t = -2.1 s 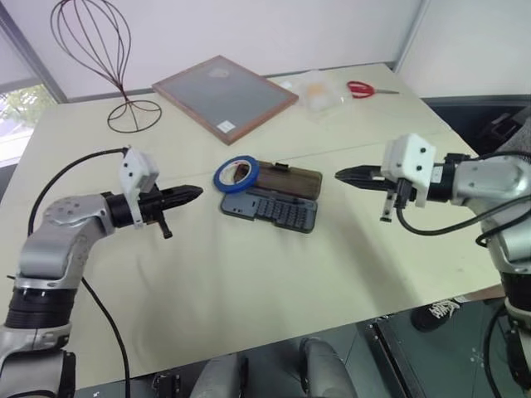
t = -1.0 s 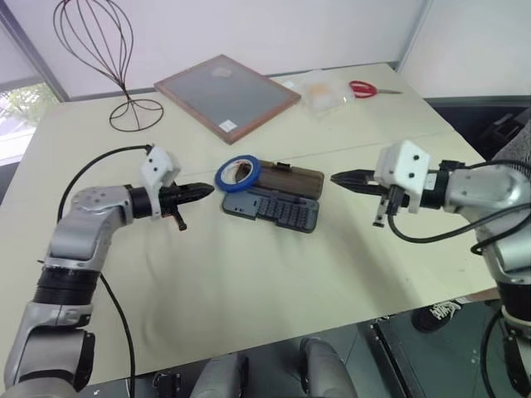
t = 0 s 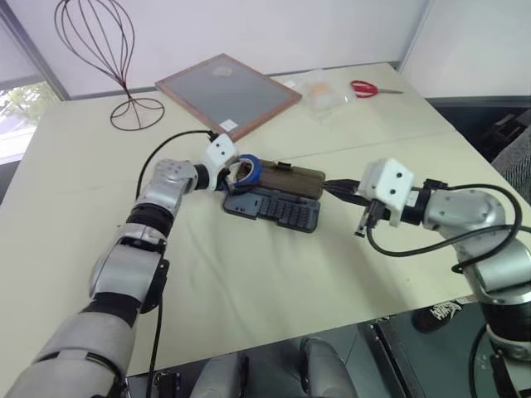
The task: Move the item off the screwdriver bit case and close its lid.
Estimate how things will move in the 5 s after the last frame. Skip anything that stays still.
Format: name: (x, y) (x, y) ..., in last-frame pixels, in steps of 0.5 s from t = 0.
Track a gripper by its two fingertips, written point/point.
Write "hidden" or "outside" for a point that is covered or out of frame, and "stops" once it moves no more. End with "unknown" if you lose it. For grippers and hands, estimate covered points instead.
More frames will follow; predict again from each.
blue tape roll: (238, 173) (221, 159) (181, 155) (84, 203) (44, 246) (32, 255) stops
screwdriver bit case with translucent brown lid: (274, 196) (273, 195) (273, 195) (275, 195) (274, 195) (270, 195) (268, 195) (268, 195) (273, 201) (280, 217) (274, 225)
left gripper: (246, 162)/(256, 185) (231, 151)/(236, 168) (190, 147)/(196, 161) (85, 194)/(101, 206) (57, 224)/(89, 232) (158, 171)/(190, 180) (189, 172)/(220, 184) (188, 173)/(218, 186) (187, 173)/(217, 185) (179, 169)/(210, 182) (180, 169)/(210, 181)
right gripper: (321, 183)/(321, 186) (321, 182)/(321, 185) (316, 183)/(316, 186) (297, 190)/(297, 194) (292, 184)/(292, 189) (300, 144)/(298, 149) (309, 151)/(288, 165) (315, 172)/(301, 179) (310, 181)/(304, 182) (313, 193)/(307, 193) (315, 206)/(310, 207)

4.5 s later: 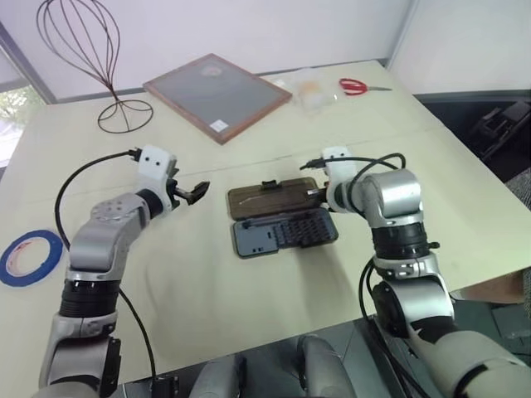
blue tape roll: (32, 257) (32, 257) (31, 258) (29, 260) (30, 259) (31, 258) (32, 257) (37, 253) (50, 243) (48, 244) (41, 249)
screwdriver bit case with translucent brown lid: (280, 217) (274, 225) (268, 232) (260, 236) (260, 237) (269, 250) (283, 275) (286, 271) (292, 258) (294, 253) (290, 253)
left gripper: (179, 169)/(210, 182) (180, 169)/(210, 181) (180, 168)/(211, 181) (180, 167)/(210, 180) (180, 166)/(210, 180) (180, 166)/(210, 179) (180, 165)/(210, 178) (181, 166)/(211, 179) (184, 168)/(214, 181) (185, 168)/(215, 182) (193, 171)/(222, 187)
right gripper: (313, 193)/(307, 193) (315, 206)/(310, 207) (316, 217)/(311, 221) (311, 222)/(307, 227) (304, 218)/(297, 224) (301, 218)/(292, 225) (300, 221)/(295, 225) (306, 221)/(301, 224) (318, 219)/(313, 220) (326, 219)/(319, 221) (333, 213)/(318, 221)

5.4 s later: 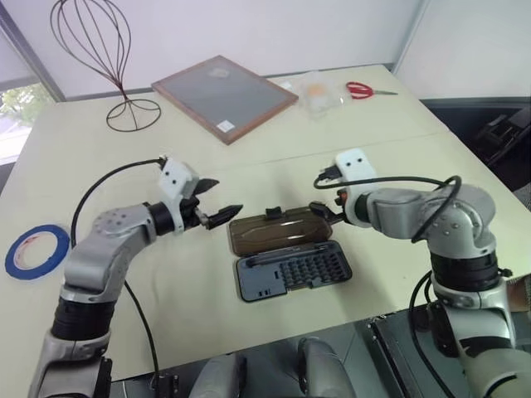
screwdriver bit case with translucent brown lid: (288, 253) (288, 253) (288, 253) (288, 253) (288, 253) (287, 250) (284, 248) (281, 246) (279, 246) (279, 246) (280, 250)
left gripper: (219, 182)/(243, 206) (256, 231)/(257, 235) (267, 271)/(267, 275) (269, 274)/(268, 277) (267, 272)/(267, 275) (265, 266)/(265, 269) (257, 245)/(257, 248) (240, 203)/(241, 206) (223, 175)/(224, 177) (233, 198)/(234, 200) (241, 209)/(241, 211)
right gripper: (330, 197)/(309, 205) (327, 171)/(308, 182) (305, 172)/(287, 194) (295, 184)/(291, 214) (293, 187)/(289, 215) (290, 204)/(288, 212) (292, 205)/(291, 213) (290, 201)/(293, 216) (289, 197)/(295, 219) (289, 192)/(295, 222) (303, 180)/(304, 221)

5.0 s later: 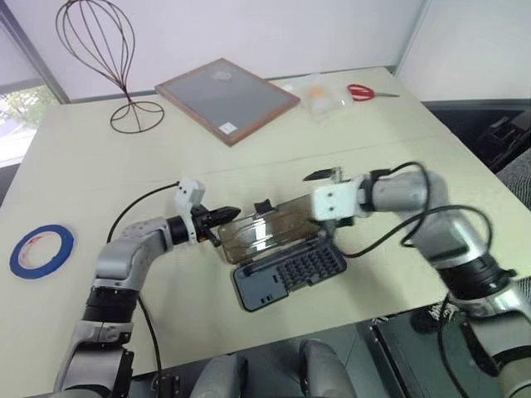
blue tape roll: (41, 252) (39, 253) (39, 253) (39, 253) (37, 256) (36, 257) (33, 260) stops
screwdriver bit case with translucent brown lid: (280, 250) (280, 255) (280, 255) (280, 255) (271, 251) (269, 250) (267, 250) (256, 241) (259, 231) stops
left gripper: (241, 209)/(241, 211) (246, 221)/(246, 223) (240, 245)/(240, 249) (257, 279)/(257, 283) (254, 287)/(254, 290) (257, 285)/(257, 288) (258, 282)/(258, 285) (251, 278)/(251, 280) (233, 239)/(234, 242) (227, 217)/(227, 220) (220, 195)/(221, 197)
right gripper: (303, 180)/(304, 221) (322, 148)/(315, 191) (286, 172)/(280, 208) (280, 187)/(272, 217) (277, 202)/(275, 210) (277, 200)/(275, 210) (272, 191)/(270, 214) (274, 203)/(274, 211) (273, 189)/(277, 200) (272, 189)/(277, 204) (270, 190)/(276, 208)

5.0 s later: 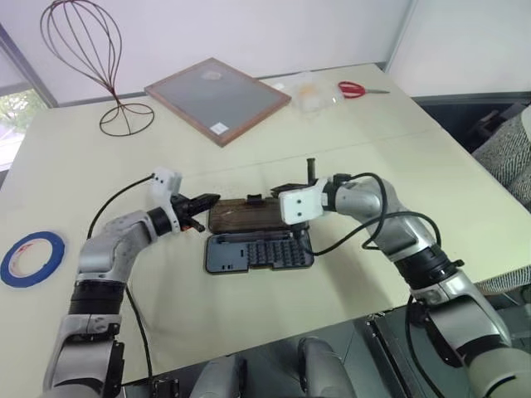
left gripper: (220, 195)/(221, 197) (223, 238)/(223, 241) (228, 248)/(228, 251) (230, 250)/(230, 254) (227, 255)/(227, 257) (225, 246)/(225, 249) (227, 236)/(227, 239) (225, 197)/(225, 200) (215, 177)/(215, 180) (207, 190)/(208, 193) (210, 200)/(211, 203)
right gripper: (270, 190)/(276, 208) (275, 189)/(281, 205) (276, 177)/(275, 197) (273, 185)/(270, 204) (270, 196)/(270, 204) (268, 195)/(270, 202) (262, 185)/(267, 195) (259, 184)/(266, 194) (259, 184)/(265, 194) (258, 185)/(265, 195) (273, 177)/(276, 195)

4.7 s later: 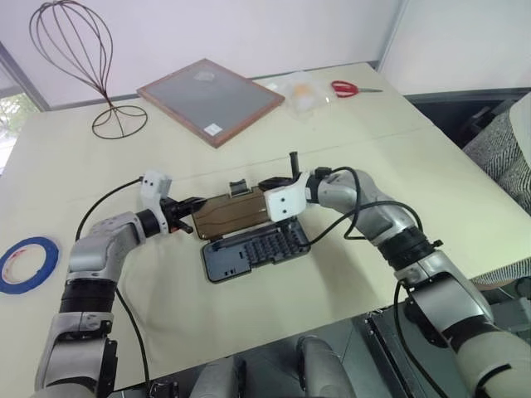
blue tape roll: (26, 265) (31, 261) (36, 257) (39, 254) stops
screwdriver bit case with translucent brown lid: (249, 232) (253, 233) (256, 233) (263, 244) (265, 250) stops
left gripper: (206, 198)/(207, 201) (212, 201)/(214, 204) (219, 203)/(220, 208) (232, 223)/(233, 226) (242, 239)/(242, 243) (247, 234)/(247, 237) (251, 220)/(251, 223) (260, 218)/(260, 221) (267, 222)/(267, 225) stops
right gripper: (258, 185)/(265, 195) (284, 171)/(284, 195) (309, 157)/(304, 195) (335, 151)/(324, 190) (334, 158)/(322, 196) (313, 199)/(306, 223) (284, 250)/(283, 257) (267, 263)/(267, 267) (267, 262)/(267, 266) stops

